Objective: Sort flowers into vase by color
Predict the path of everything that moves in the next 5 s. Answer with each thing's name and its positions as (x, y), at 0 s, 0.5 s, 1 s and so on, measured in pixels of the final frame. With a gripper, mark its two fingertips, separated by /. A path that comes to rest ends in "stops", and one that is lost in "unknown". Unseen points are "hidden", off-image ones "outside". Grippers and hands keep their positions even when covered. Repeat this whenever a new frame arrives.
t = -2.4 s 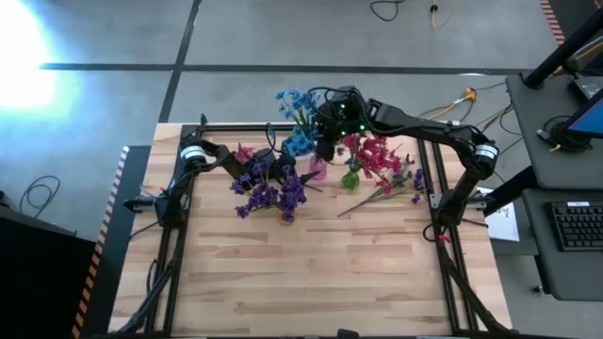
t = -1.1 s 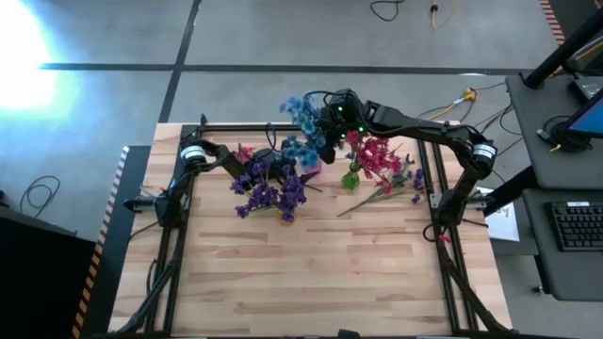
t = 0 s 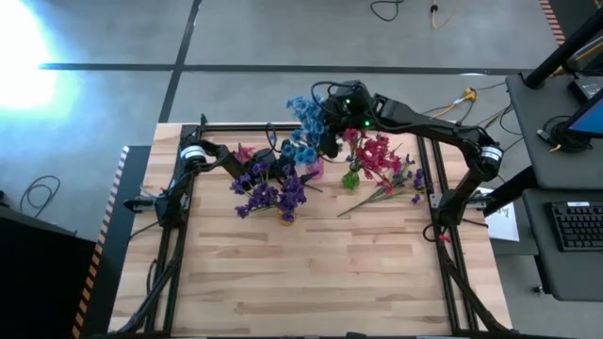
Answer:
robot's right gripper: (307, 137)/(309, 126) (308, 134)/(309, 129) (309, 133)/(309, 132) (310, 134)/(310, 133) (308, 138)/(308, 137) (308, 138)/(308, 137) (309, 138)/(310, 130) (309, 134)/(309, 130) (310, 133)/(310, 133) (308, 139)/(308, 139) (307, 143)/(307, 143)

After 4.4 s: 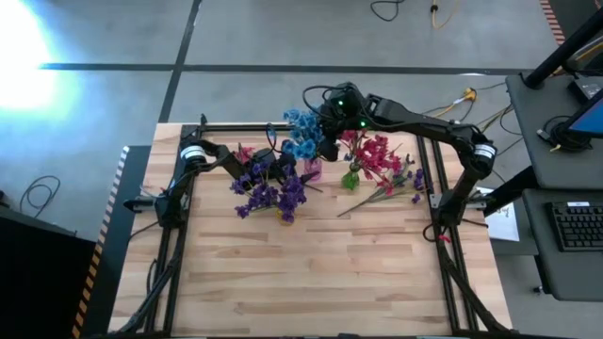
robot's left gripper: (313, 152)/(319, 172) (313, 152)/(319, 172) (313, 152)/(319, 172) (313, 152)/(319, 172) (313, 151)/(319, 171) (313, 149)/(320, 169) (311, 151)/(317, 171) (304, 149)/(310, 170) (303, 150)/(307, 171) (294, 150)/(298, 171) (278, 149)/(282, 170)
robot's right gripper: (308, 138)/(308, 138) (307, 143)/(307, 143) (308, 141)/(309, 139) (312, 138)/(314, 129) (316, 133)/(319, 122) (320, 126)/(323, 115) (325, 118)/(329, 107) (326, 111)/(330, 98) (329, 104)/(334, 91) (332, 100)/(337, 88) (345, 93)/(351, 81)

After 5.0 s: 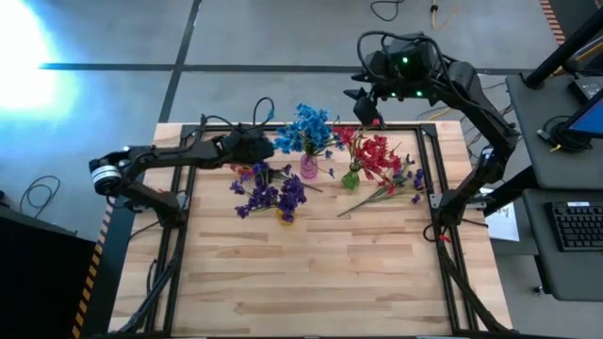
robot's left gripper: (278, 149)/(282, 170) (252, 132)/(260, 154) (250, 140)/(258, 165) (274, 186)/(280, 216) (314, 227)/(316, 259) (346, 243)/(346, 272) (357, 231)/(355, 256) (359, 222)/(357, 246) (357, 213)/(359, 236) (356, 204)/(361, 226) (356, 203)/(362, 224)
robot's right gripper: (345, 93)/(351, 81) (355, 93)/(361, 80) (372, 123)/(376, 110) (388, 194)/(386, 179) (416, 250)/(412, 229) (433, 273)/(430, 252) (421, 261)/(421, 241) (404, 256)/(406, 238) stops

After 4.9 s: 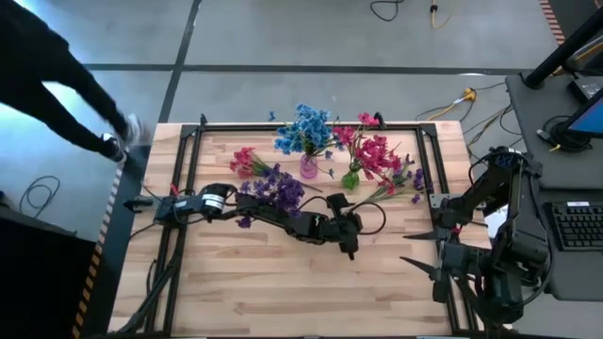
robot's left gripper: (355, 204)/(361, 225) (356, 197)/(363, 218) (358, 195)/(365, 216) (362, 199)/(368, 222) (364, 221)/(365, 245) (352, 228)/(352, 254) (328, 216)/(330, 240) (300, 218)/(306, 245) (289, 226)/(293, 255) (282, 221)/(287, 249) (277, 219)/(283, 246)
robot's right gripper: (402, 256)/(404, 238) (401, 256)/(403, 239) (401, 257)/(403, 239) (401, 257)/(403, 239) (402, 261)/(403, 243) (397, 258)/(400, 243) (385, 249)/(388, 236) (366, 235)/(368, 223) (369, 225)/(370, 213) (361, 217)/(360, 205) (361, 213)/(359, 202)

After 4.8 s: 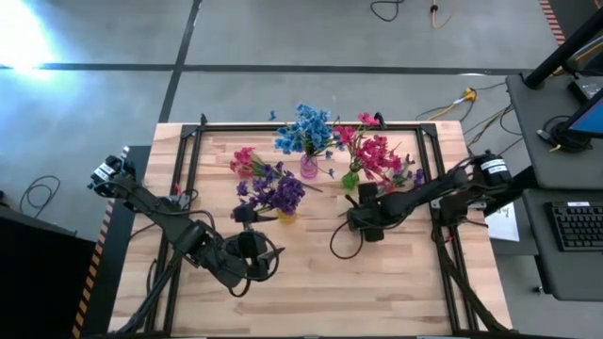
purple flower bunch: (393, 187) (393, 187) (393, 187) (393, 186) (392, 183) (401, 203) stops
robot's right gripper: (362, 215)/(361, 204) (358, 211)/(356, 201) (358, 210)/(357, 205) (358, 212)/(356, 206) (357, 211)/(357, 210) (357, 230)/(357, 230) (349, 222)/(349, 222) (352, 219)/(349, 211) (352, 217)/(351, 214) (347, 214)/(347, 211) (349, 212)/(346, 206)

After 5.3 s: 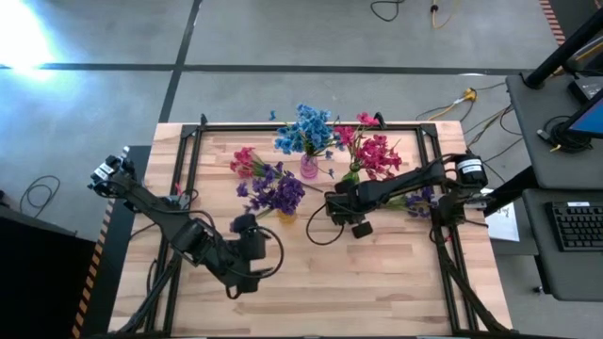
purple flower bunch: (402, 204) (401, 202) (396, 205) (376, 228) (361, 247) stops
robot's left gripper: (272, 239)/(273, 267) (267, 247)/(267, 275) (268, 244)/(269, 272) (270, 245)/(271, 273) (271, 247)/(274, 275) (291, 259)/(293, 287) (317, 261)/(320, 288) (329, 255)/(332, 281) (333, 244)/(338, 266) (337, 239)/(341, 258) (334, 249)/(335, 254)
robot's right gripper: (347, 214)/(345, 208) (348, 215)/(346, 211) (344, 222)/(344, 222) (317, 253)/(317, 253) (306, 261)/(306, 259) (328, 263)/(325, 253) (343, 279)/(340, 270) (352, 274)/(350, 261) (354, 268)/(352, 254) stops

